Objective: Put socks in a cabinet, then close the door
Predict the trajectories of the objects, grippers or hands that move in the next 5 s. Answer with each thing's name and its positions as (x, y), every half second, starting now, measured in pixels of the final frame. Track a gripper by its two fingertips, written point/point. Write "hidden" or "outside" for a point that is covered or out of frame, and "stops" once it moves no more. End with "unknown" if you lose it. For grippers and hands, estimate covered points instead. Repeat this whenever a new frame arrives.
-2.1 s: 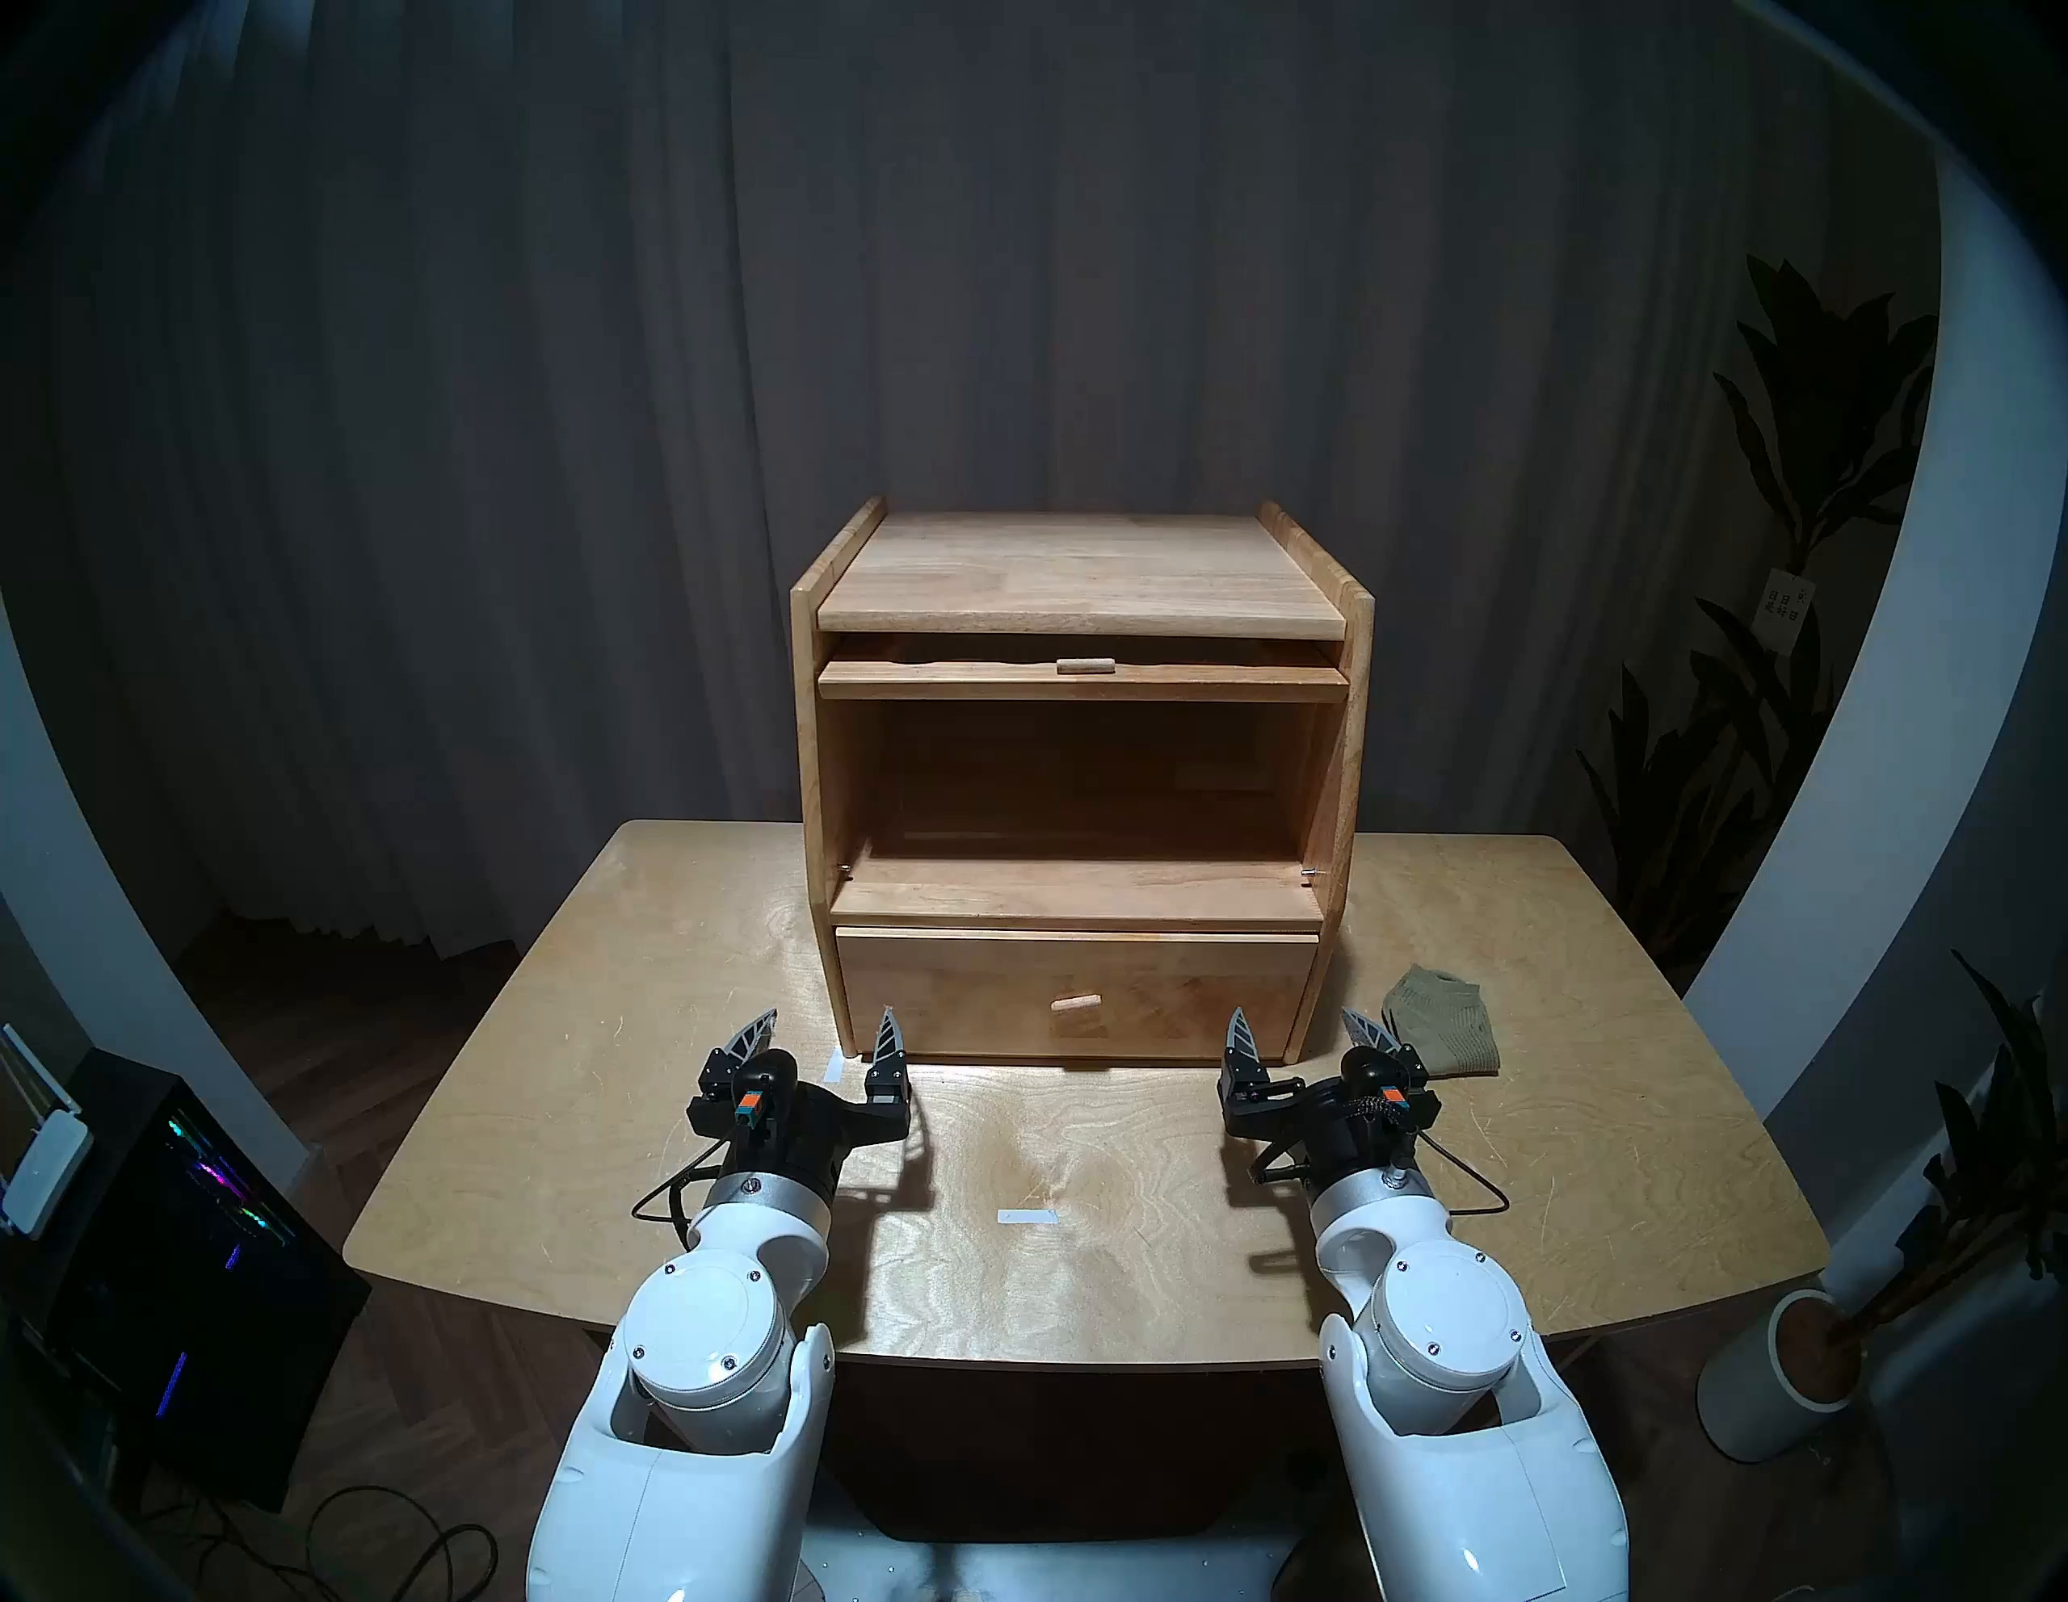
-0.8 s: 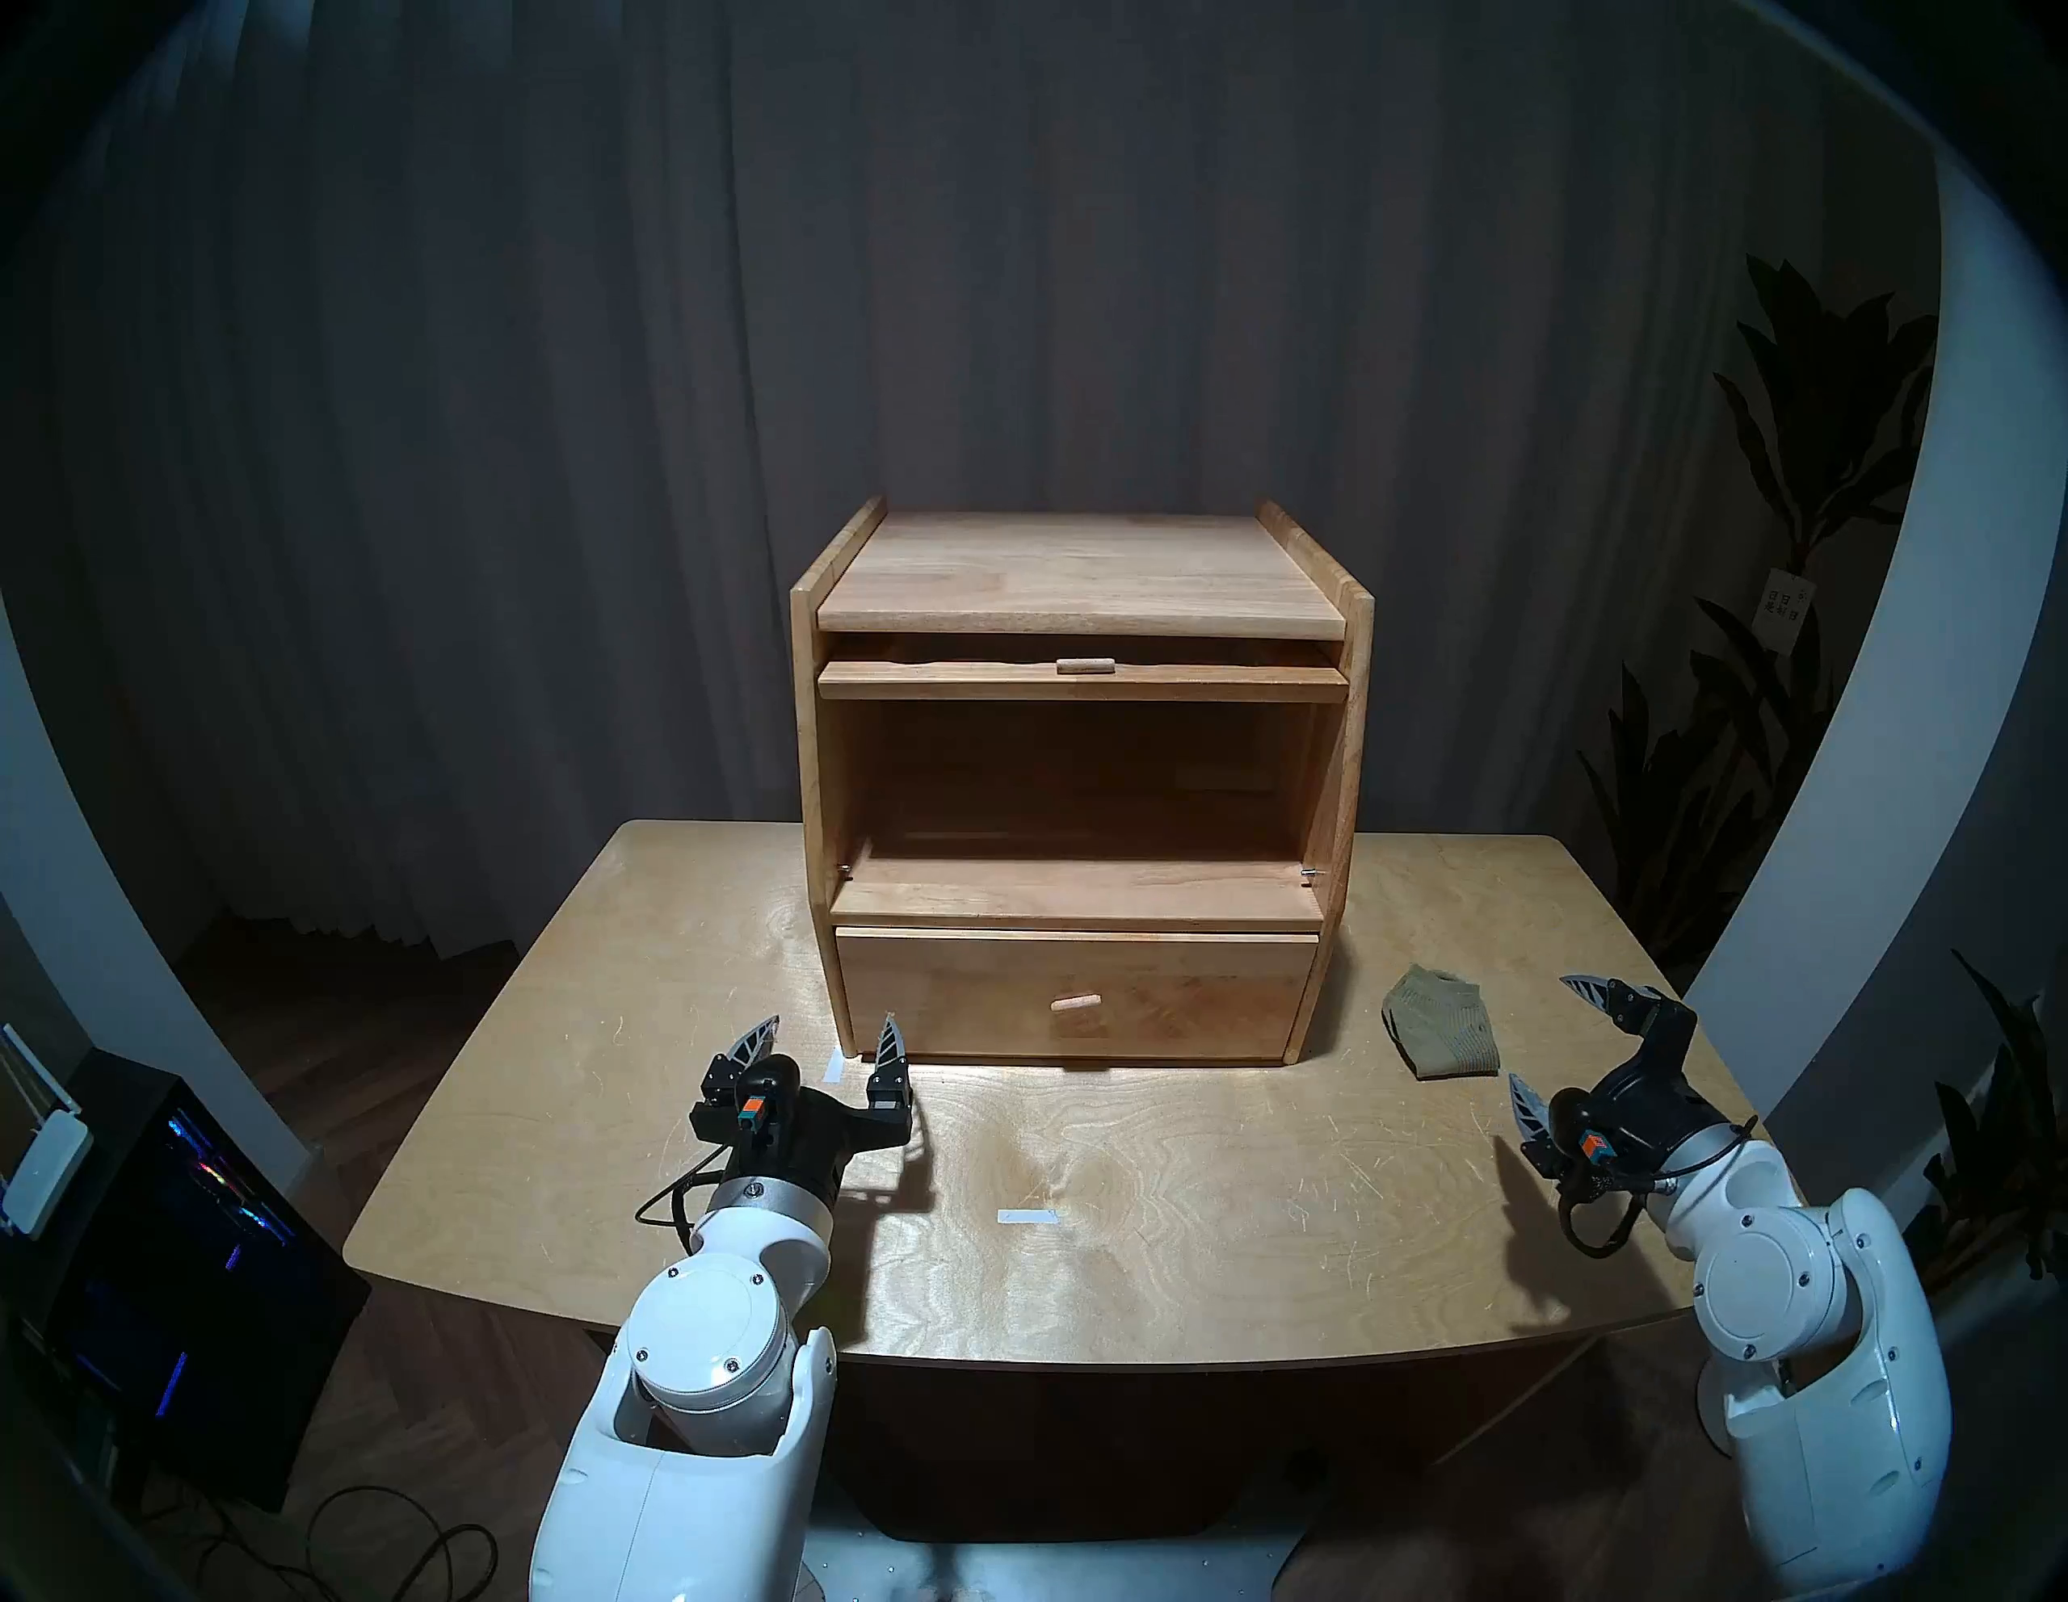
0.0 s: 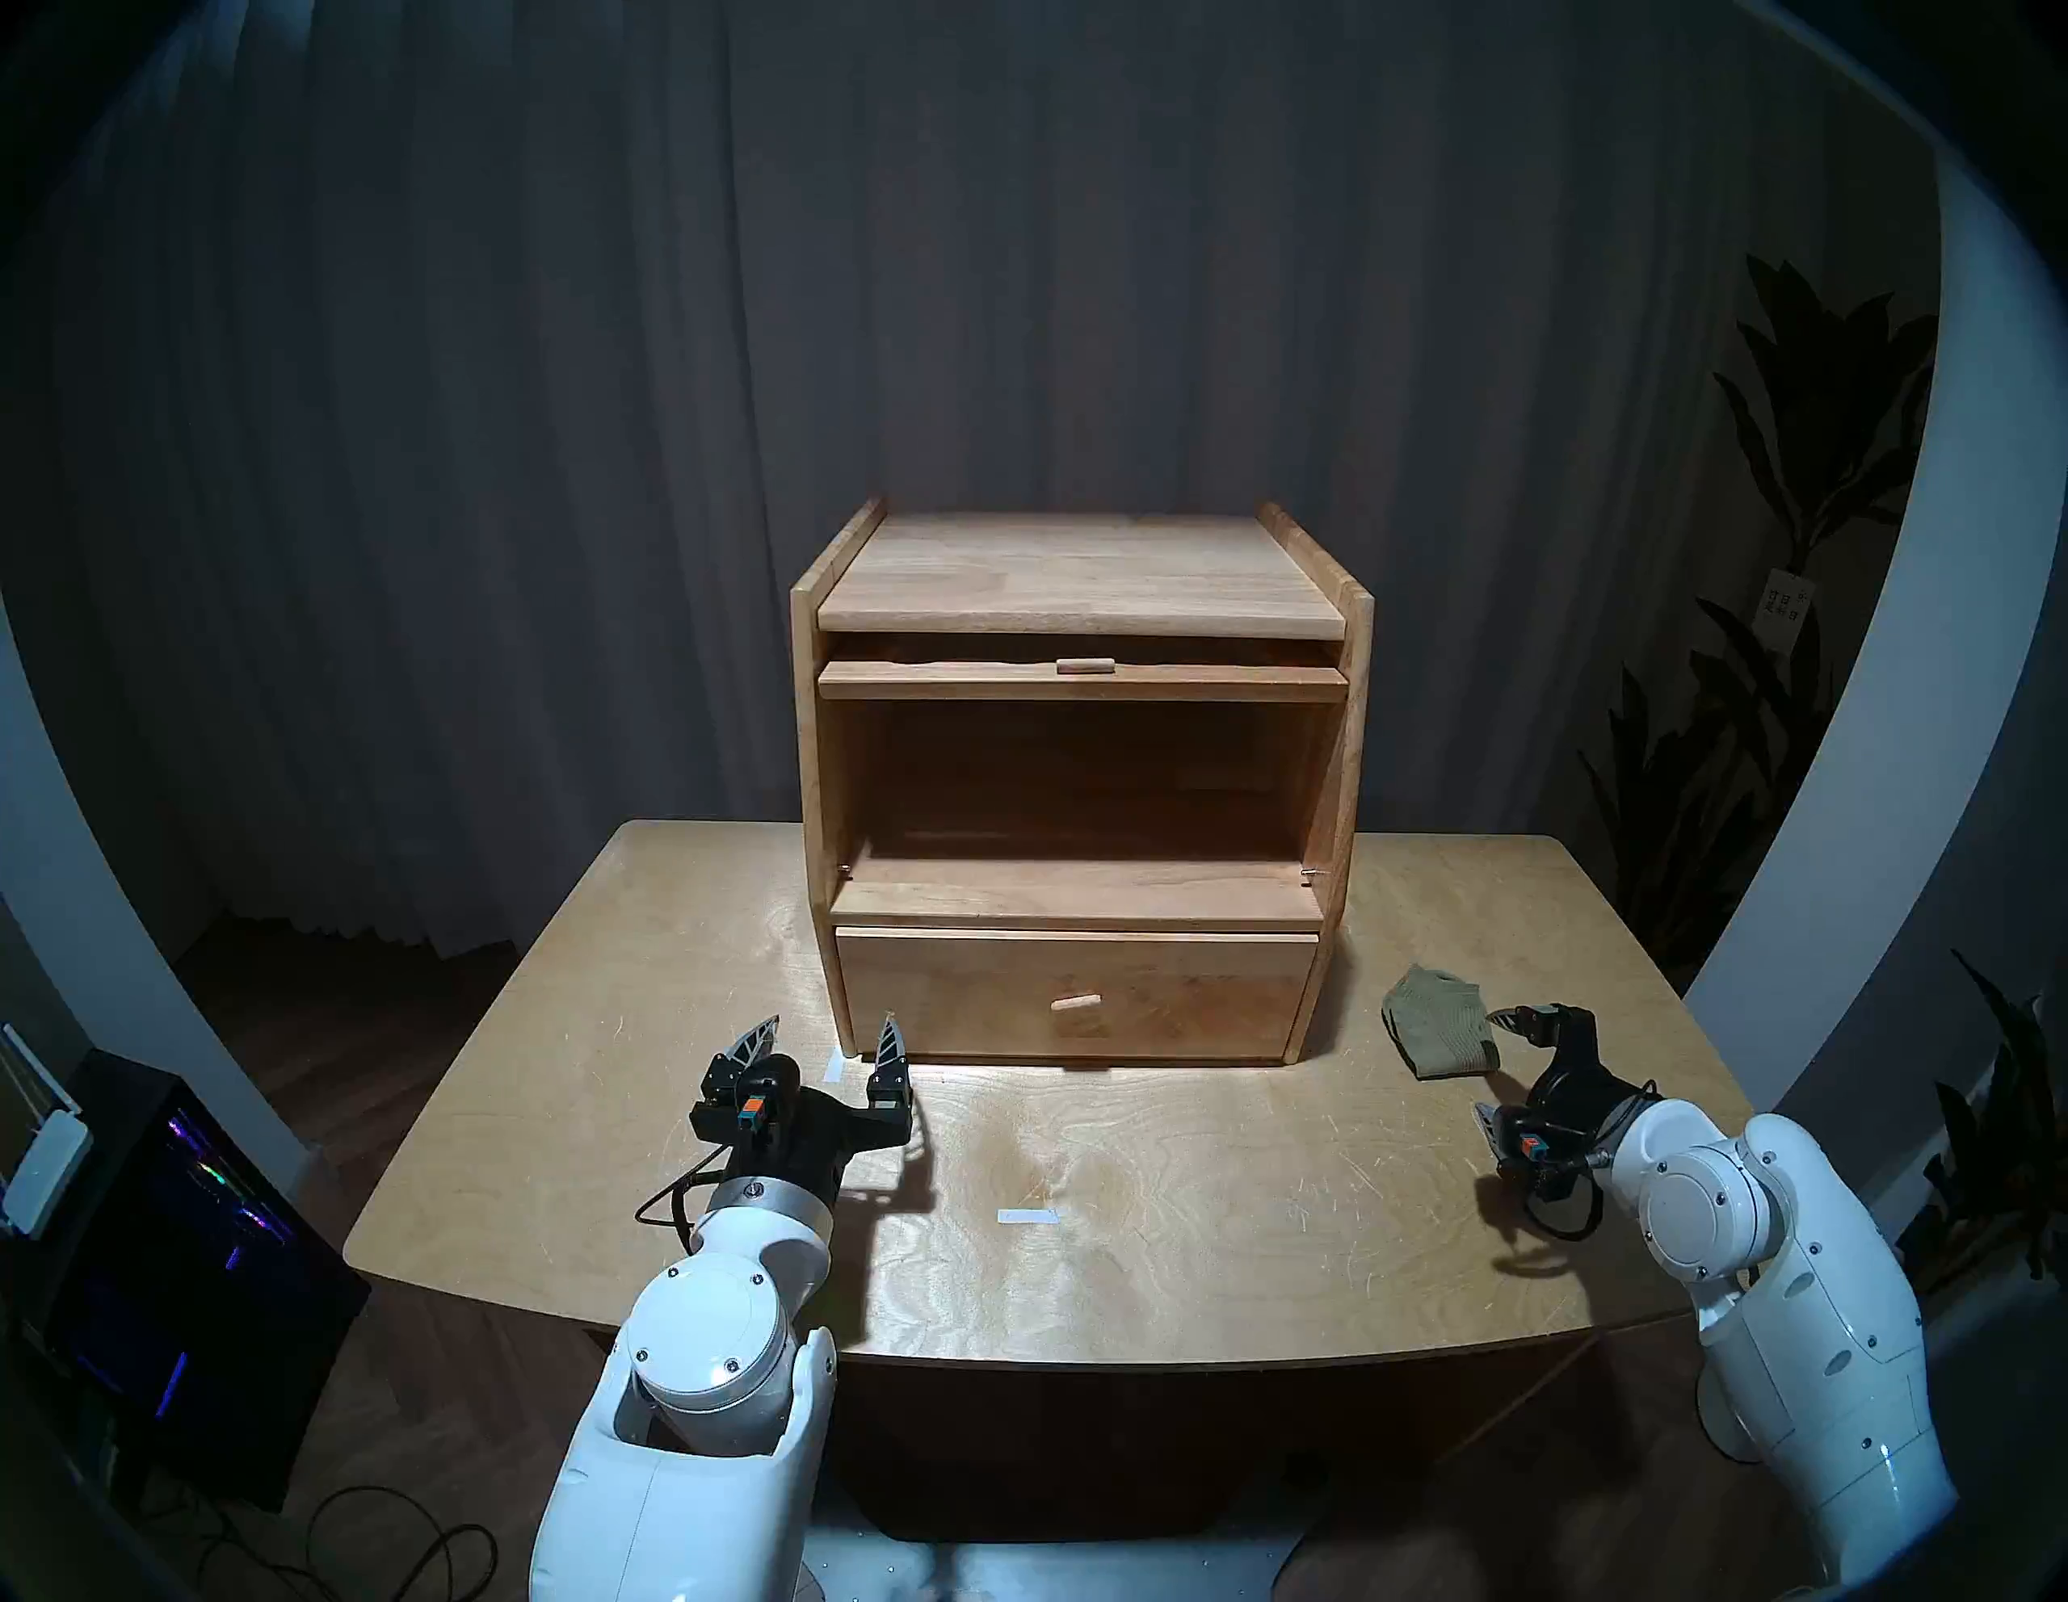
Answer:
olive green socks: (1441, 1021) (1425, 1007) (1398, 992) (1399, 830) (1407, 633) (1415, 436) (1212, 546) (1070, 824) (1088, 810) (1080, 799) (1081, 776)
robot's right gripper: (1488, 1025)/(1478, 1113) (1473, 985)/(1467, 1066) (1451, 1011)/(1451, 1014) (1470, 828)/(1469, 831) (1601, 562)/(1598, 564) (1524, 454)/(1520, 456) (1319, 541)/(1314, 543) (1126, 810)/(1123, 810) (1137, 823)/(1134, 822) (1120, 802)/(1117, 801) (1124, 770)/(1121, 770)

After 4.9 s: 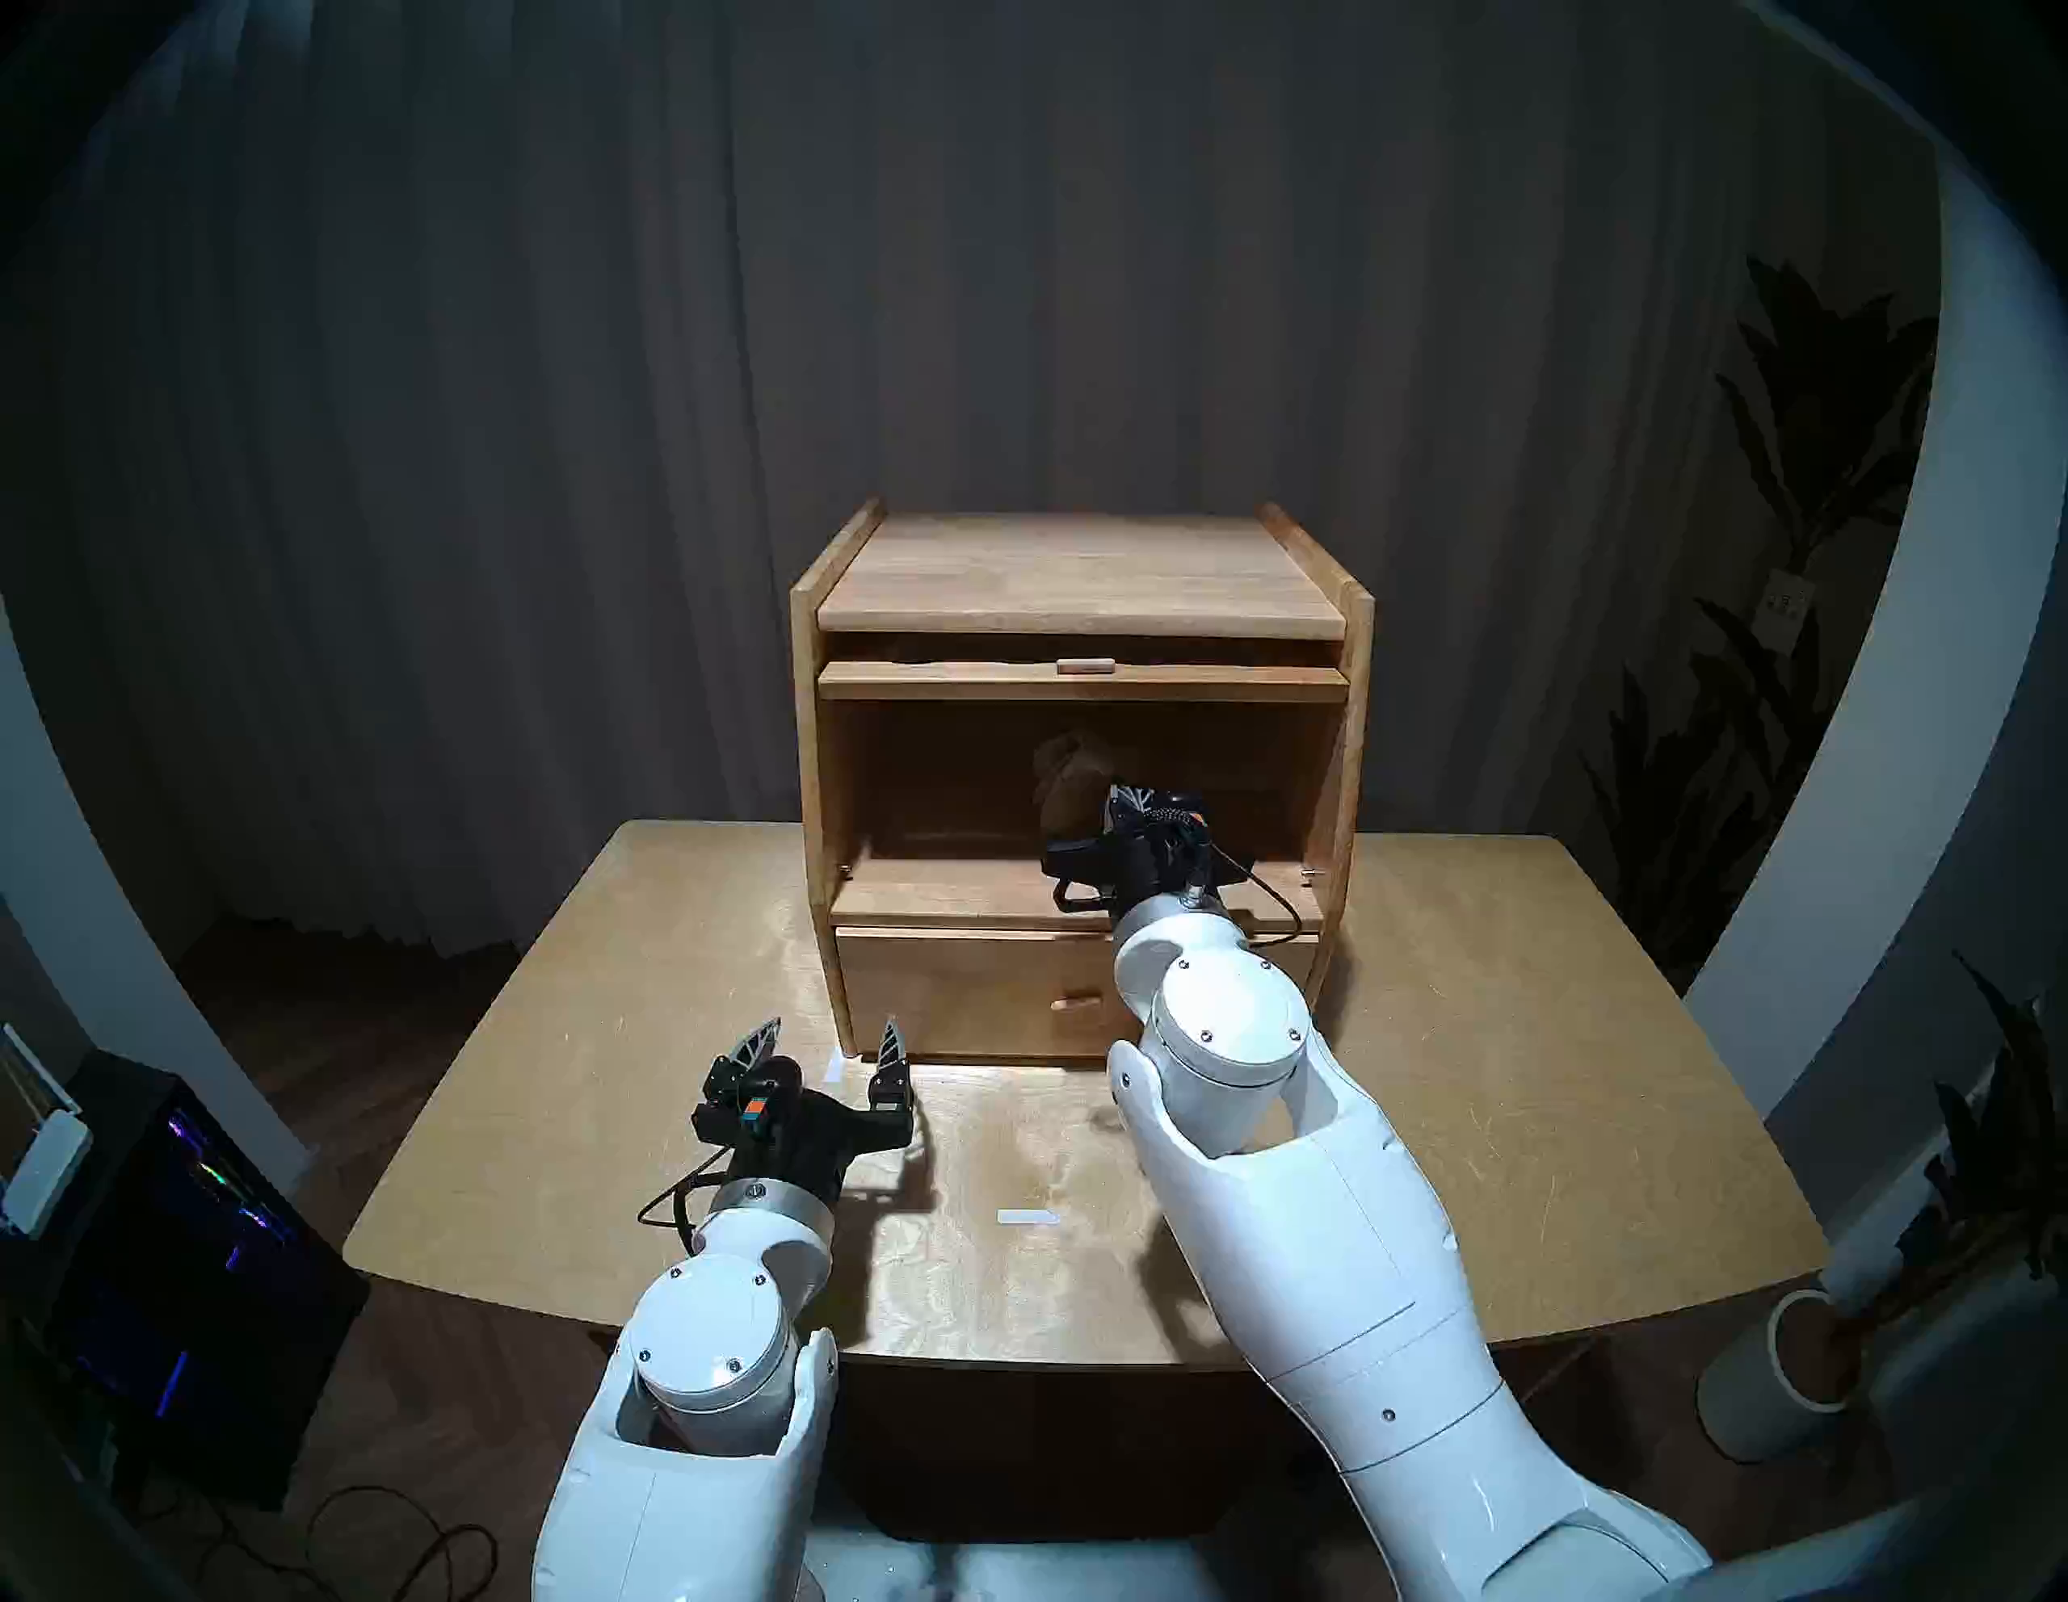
robot's left gripper: (787, 1023)/(886, 1024) (787, 1023)/(886, 1025) (786, 1021)/(886, 1023) (787, 1021)/(886, 1023) (787, 1024)/(886, 1026) (789, 1029)/(887, 1031) (789, 1031)/(887, 1033) (789, 1029)/(887, 1031) (787, 1024)/(886, 1026) (811, 1014)/(913, 1026) (842, 913)/(954, 957)
robot's right gripper: (1123, 775)/(1119, 775) (1116, 722)/(1113, 722) (1161, 656)/(1062, 665) (1179, 696)/(1075, 701) (1127, 772)/(1017, 783) (1246, 638)/(1119, 648) (1579, 466)/(1426, 453) (1738, 700)/(1613, 681) (1683, 819)/(1577, 808) (1574, 856)/(1484, 861) (1565, 835)/(1478, 846)

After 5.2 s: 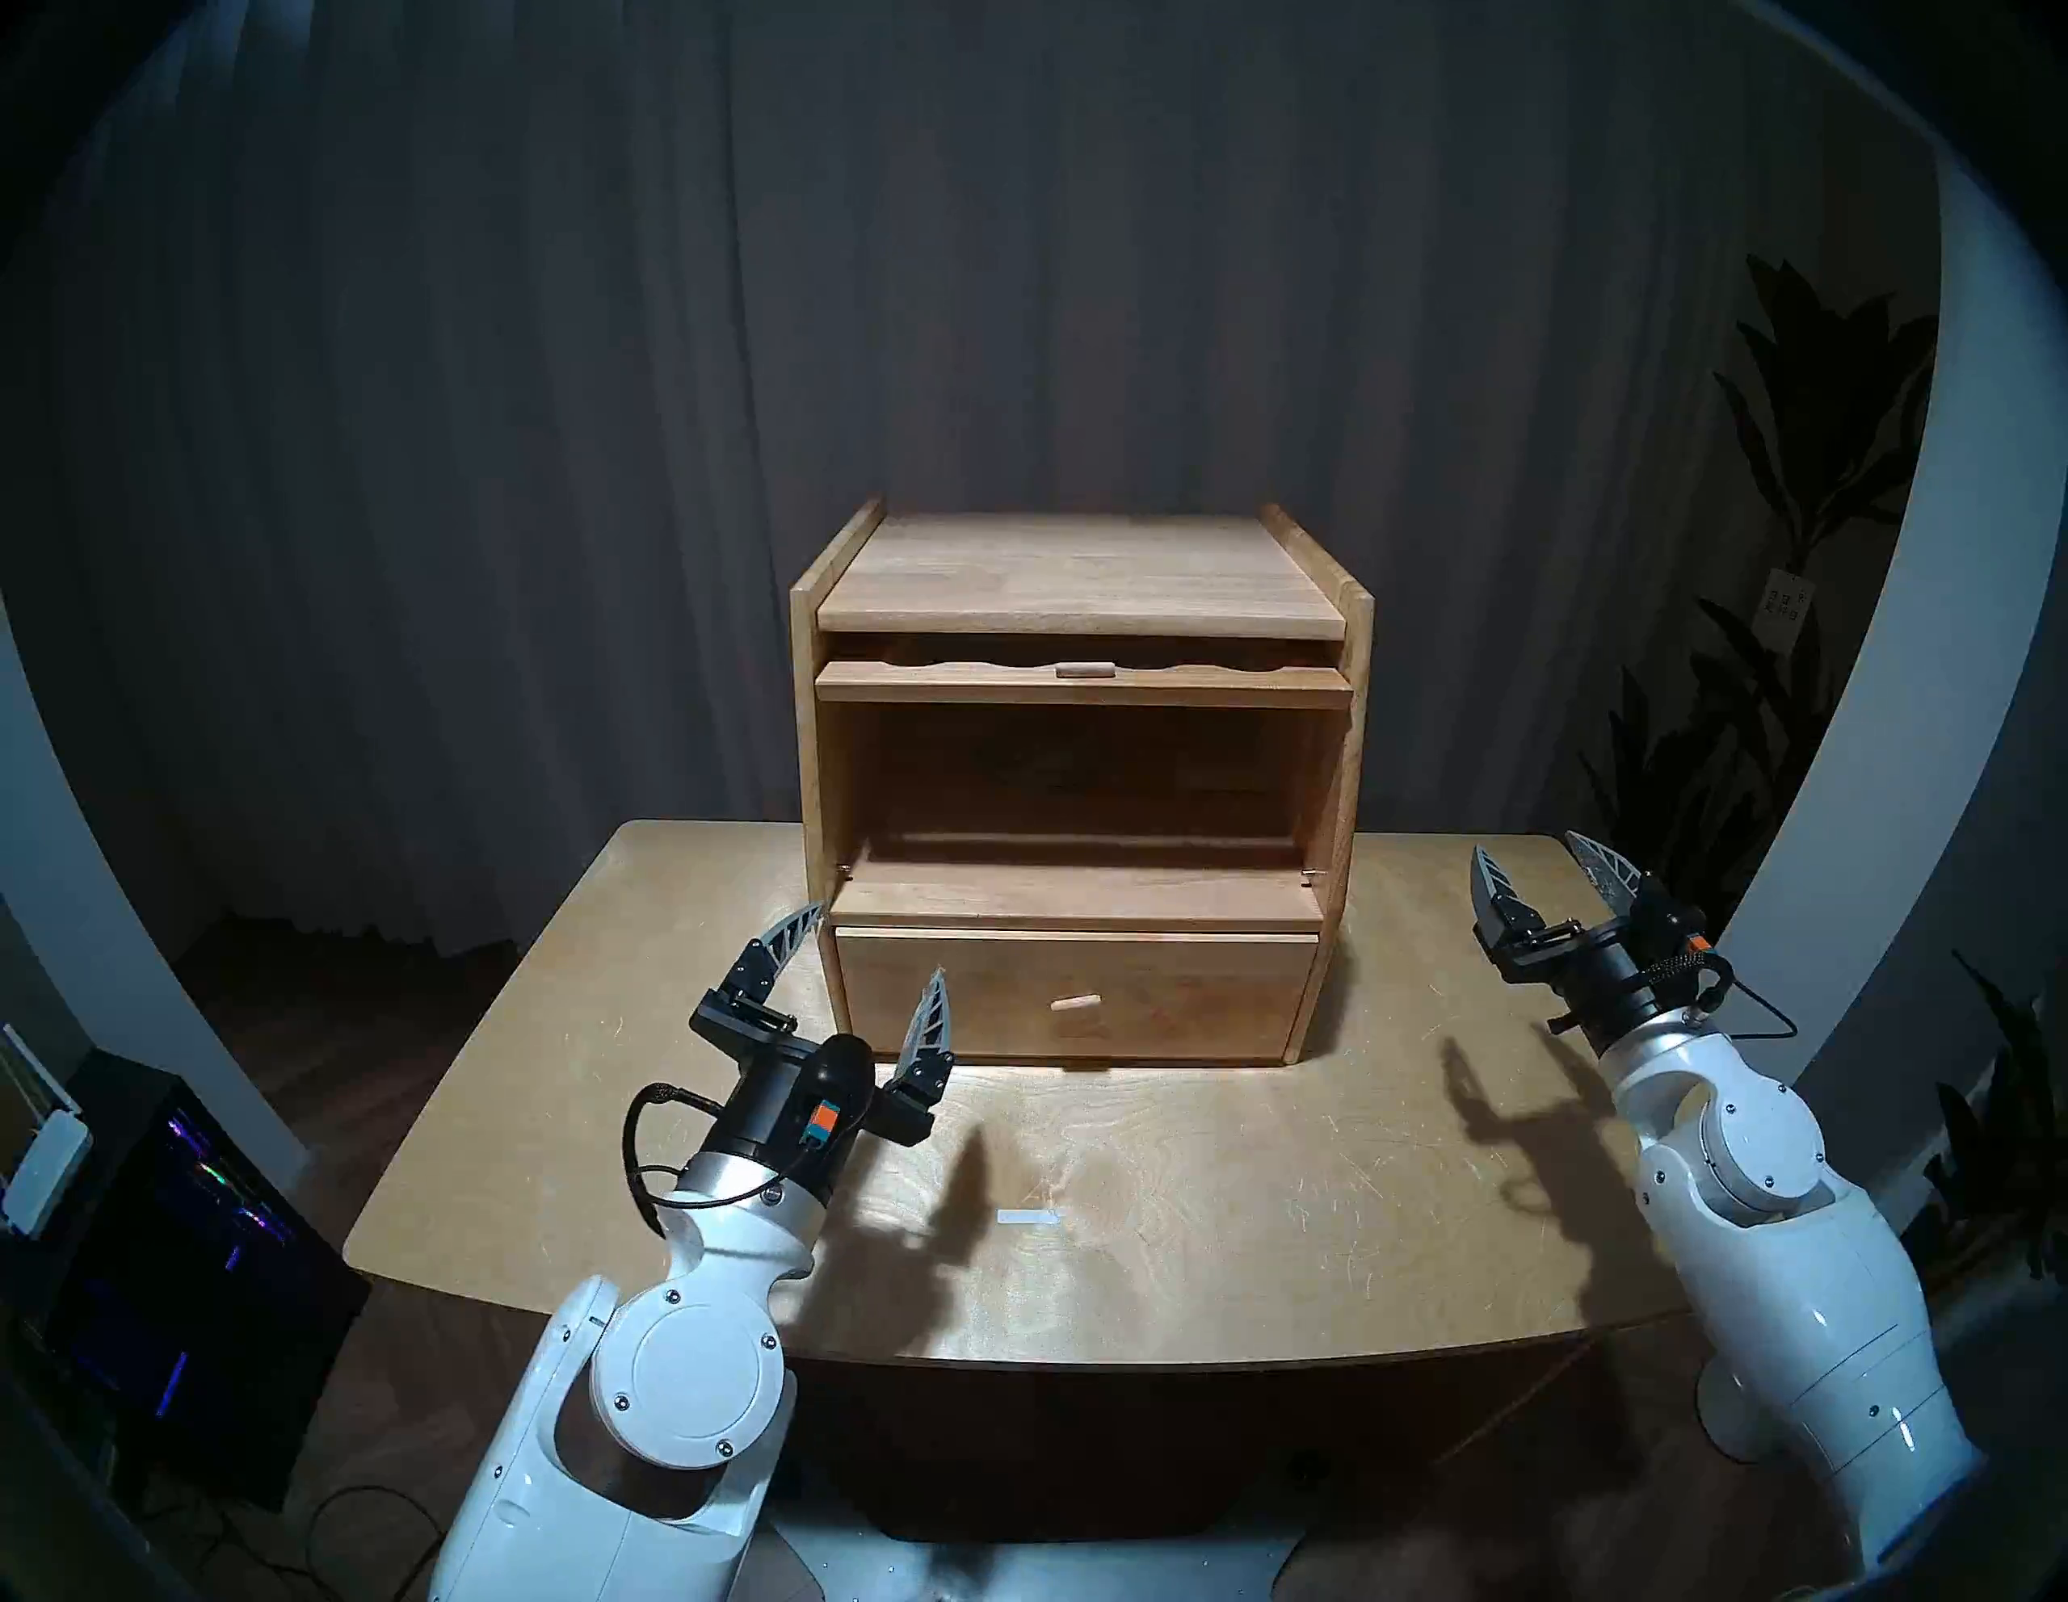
robot's left gripper: (827, 910)/(929, 973) (807, 878)/(857, 969) (866, 809)/(902, 914) (856, 760)/(910, 863) (891, 724)/(904, 825) (924, 665)/(932, 775) (935, 665)/(936, 766) (953, 639)/(955, 739) (972, 606)/(980, 707) (1023, 714)/(1020, 817) (968, 651)/(971, 757)

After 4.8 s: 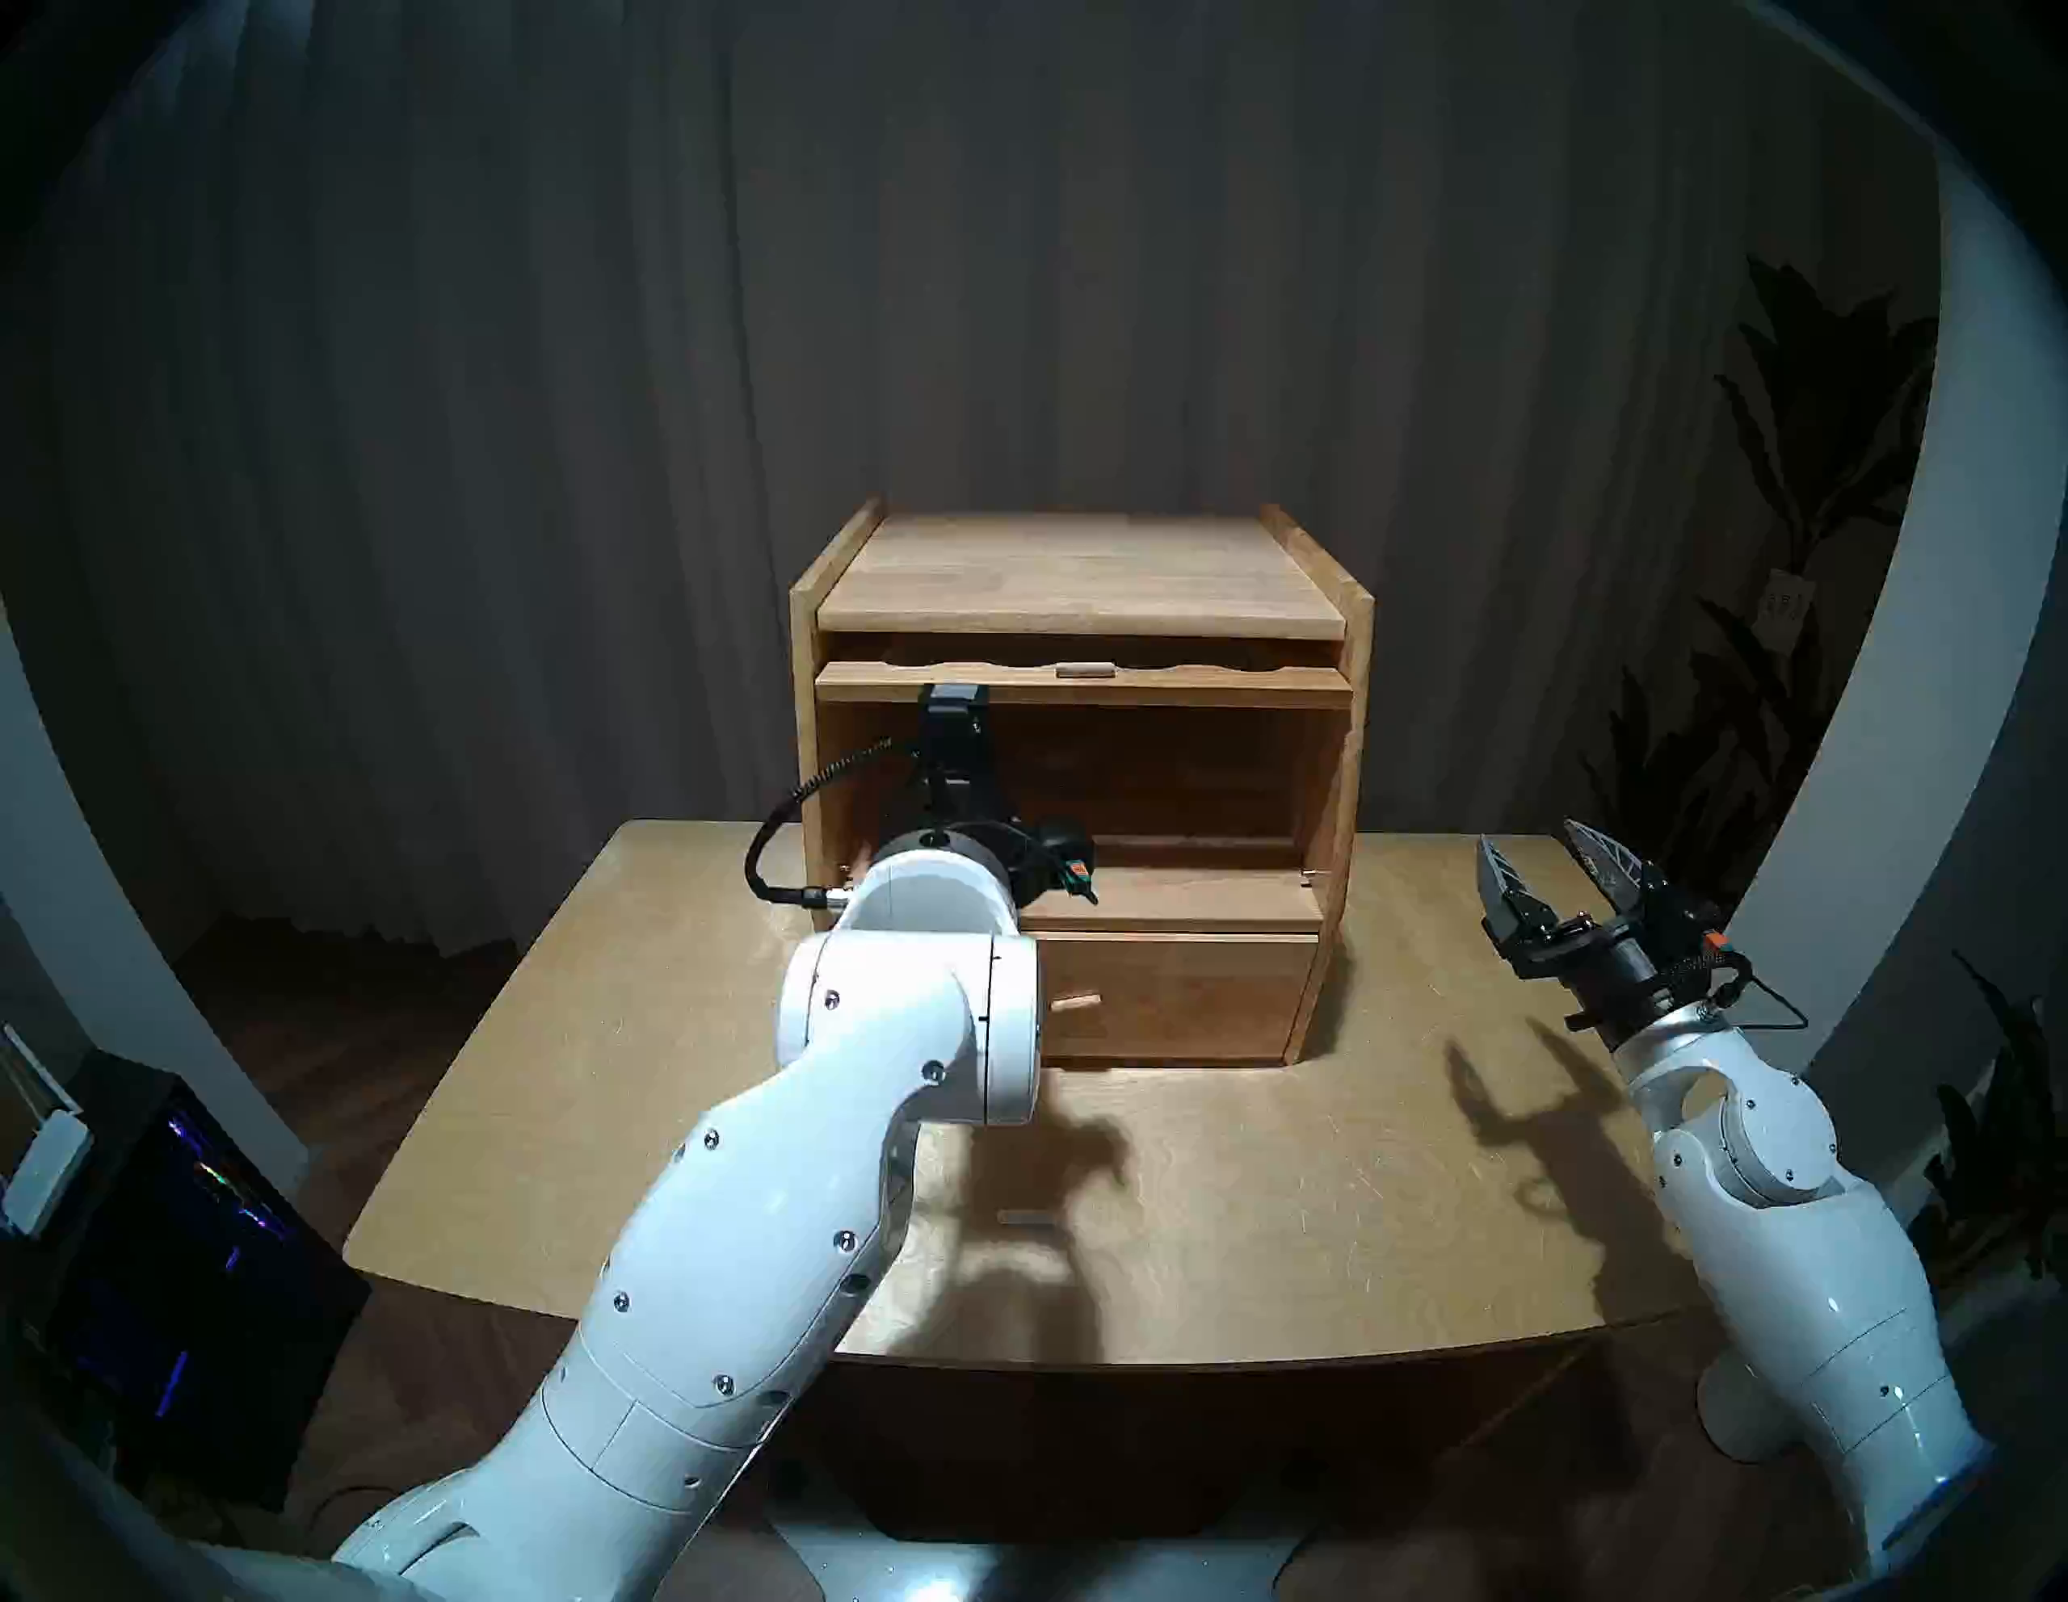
robot's left gripper: (964, 696)/(965, 798) (1002, 647)/(1001, 755) (970, 644)/(970, 747) (989, 651)/(990, 750) (1005, 651)/(1002, 747) (995, 616)/(997, 694) (1000, 670)/(1001, 693) (981, 690)/(982, 705) (957, 709)/(958, 719) (956, 710)/(957, 718) (934, 731)/(935, 738)

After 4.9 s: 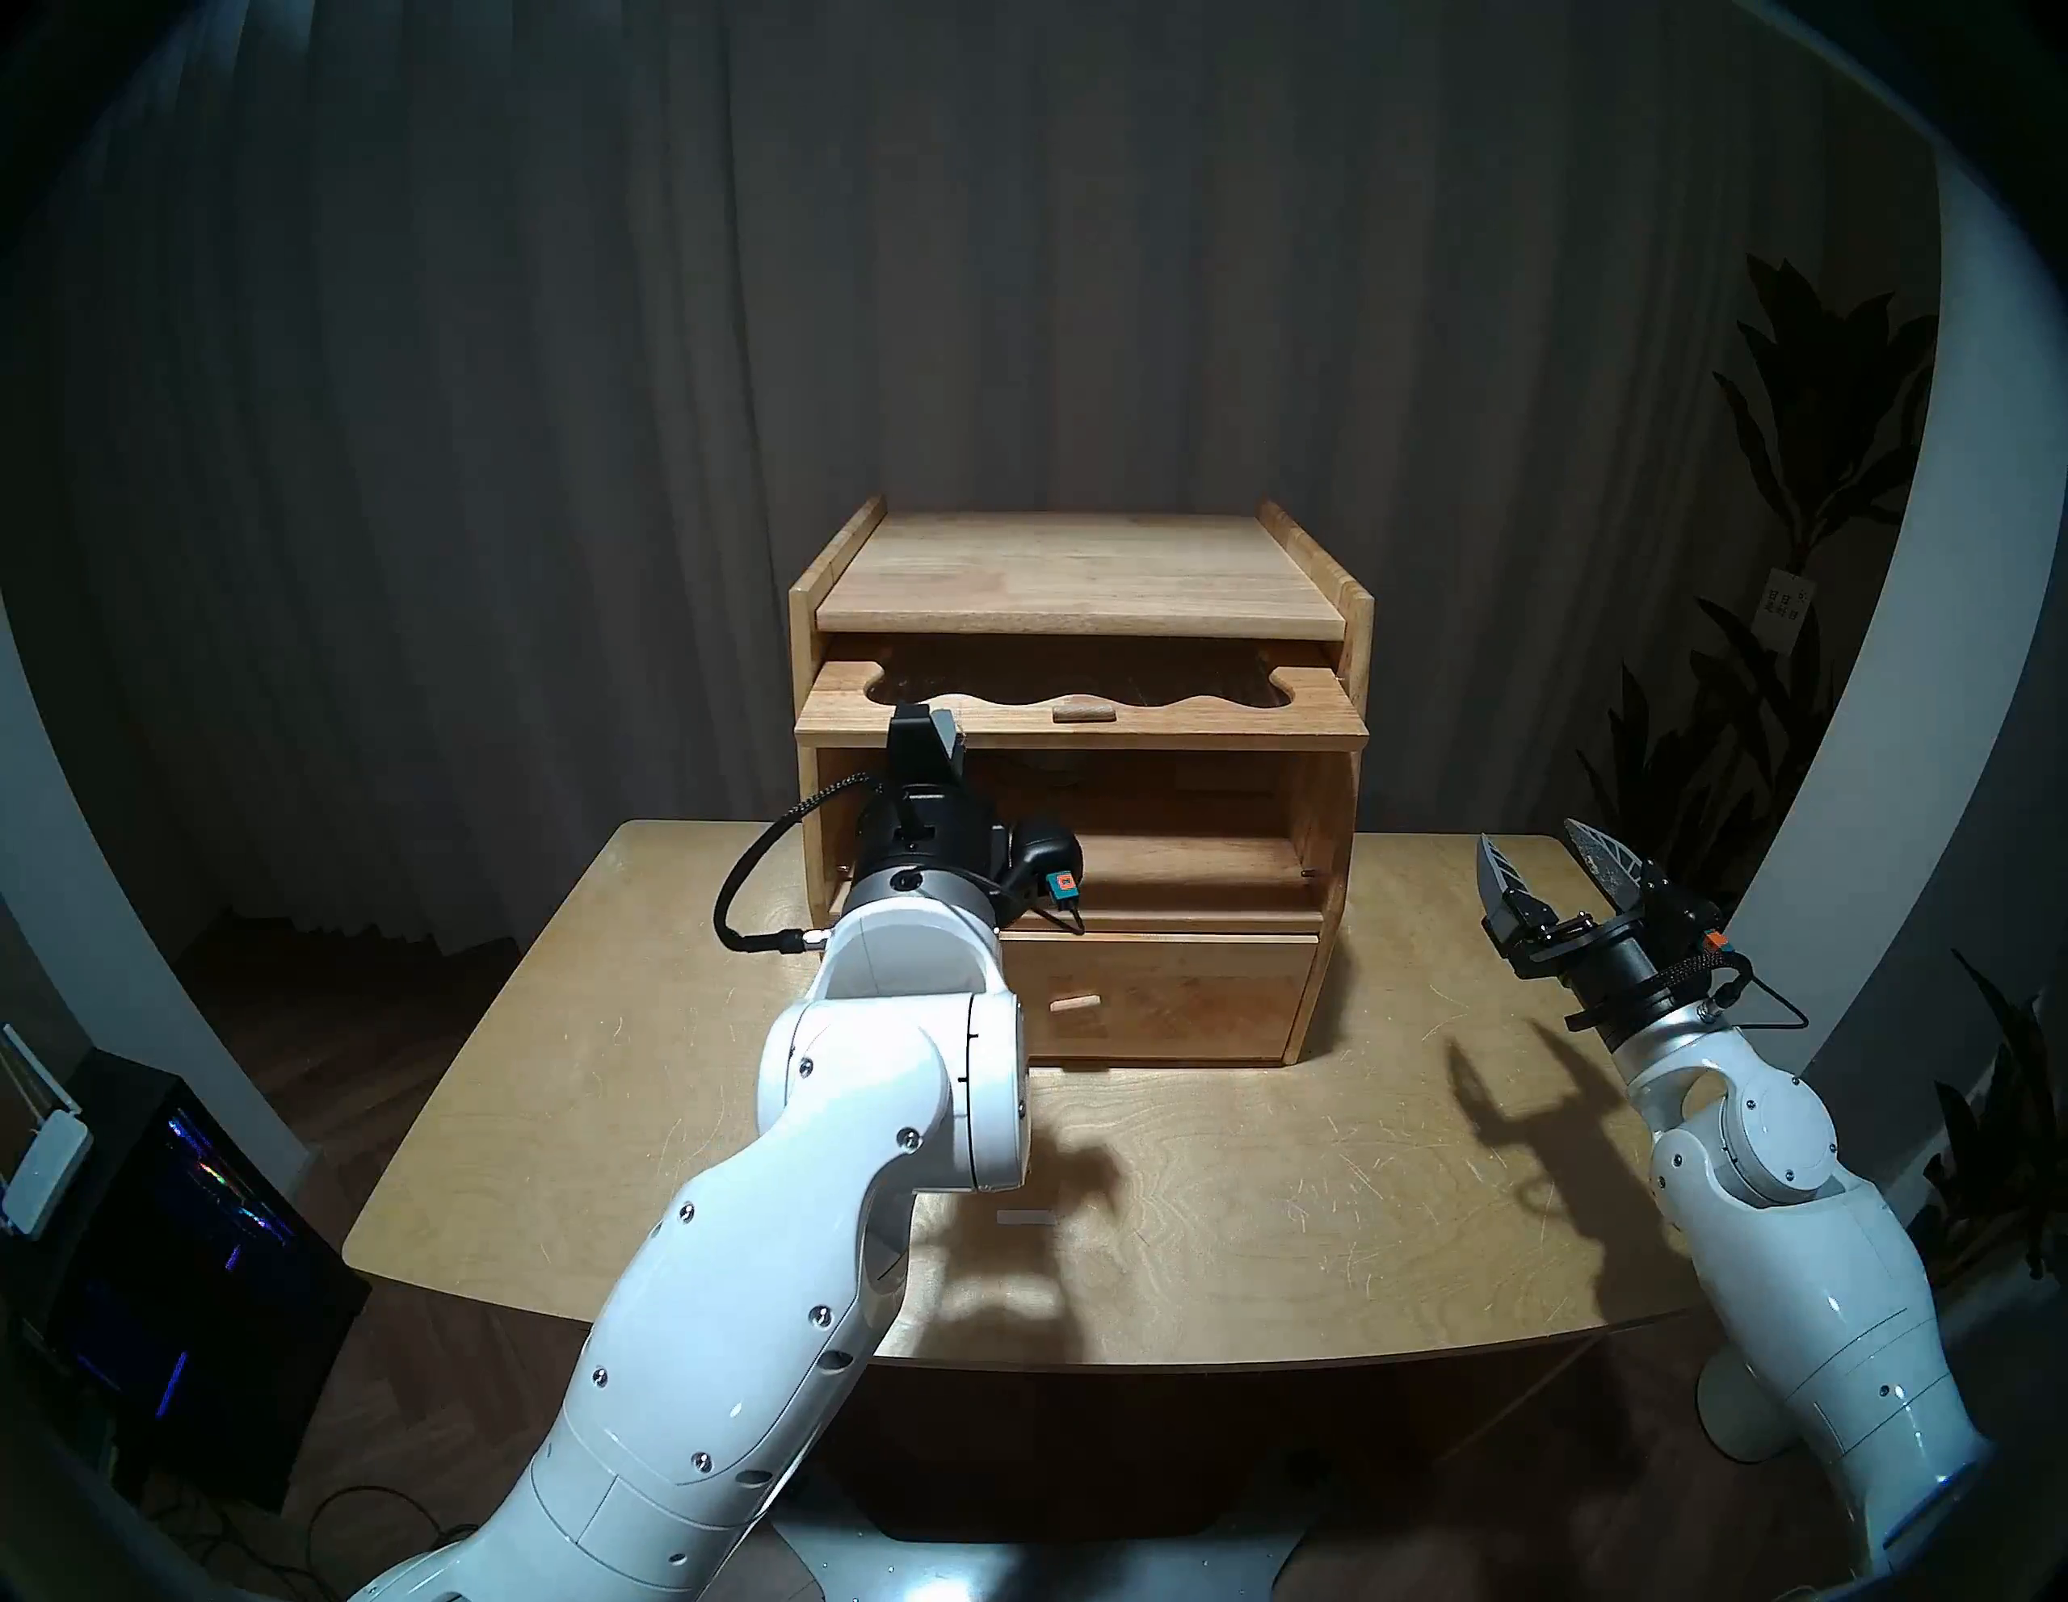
wooden cabinet door with wavy window: (1079, 681) (1079, 672) (1079, 672) (1079, 672) (1079, 672) (1079, 677) (1077, 708) (1079, 744) (1079, 762) stops
robot's left gripper: (941, 721)/(942, 729) (923, 758)/(924, 761) (980, 731)/(980, 833) (978, 660)/(965, 762) (977, 649)/(960, 749) (979, 674)/(978, 697) (964, 705)/(964, 729) (964, 764)/(966, 789) (940, 892)/(941, 900) (779, 912)/(781, 915) (636, 869)/(639, 872)

